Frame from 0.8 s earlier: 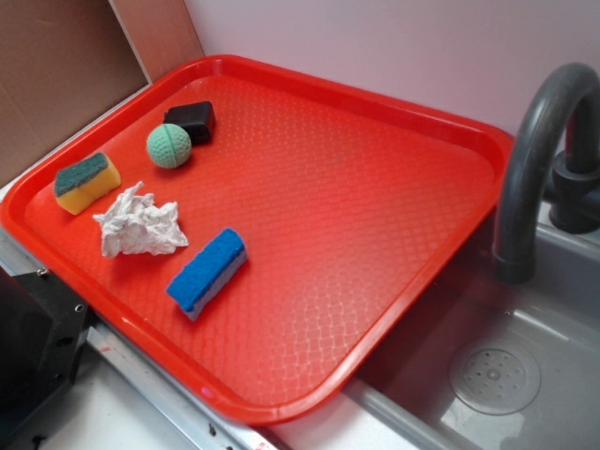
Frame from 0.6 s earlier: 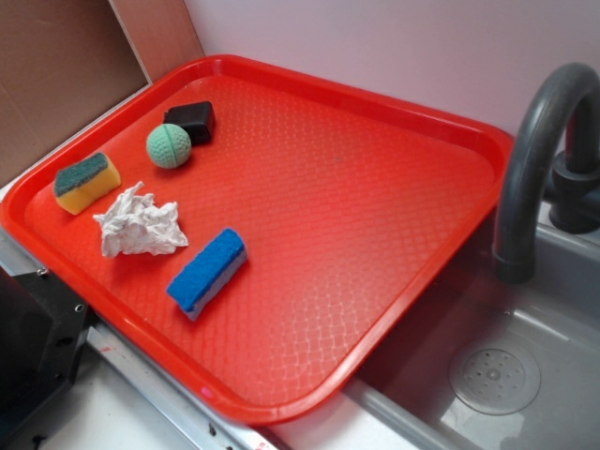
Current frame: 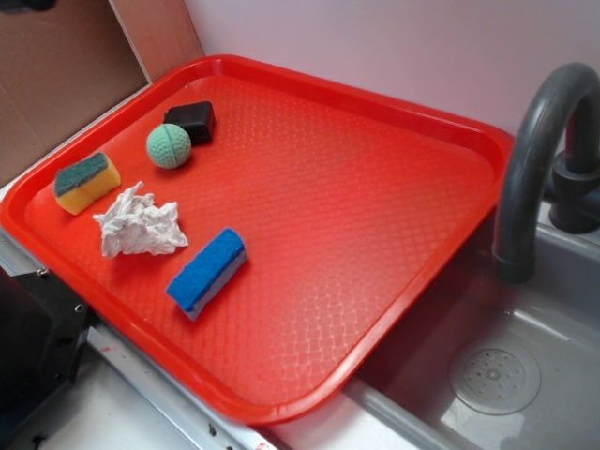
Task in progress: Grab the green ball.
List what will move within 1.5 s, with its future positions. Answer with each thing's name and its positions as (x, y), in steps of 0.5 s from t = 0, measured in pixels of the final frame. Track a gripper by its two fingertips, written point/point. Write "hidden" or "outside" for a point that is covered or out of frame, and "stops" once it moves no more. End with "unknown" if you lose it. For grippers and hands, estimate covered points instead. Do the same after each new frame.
robot's right gripper: outside (52, 36)/(124, 28) (96, 83)/(163, 76) (134, 144)/(193, 140)

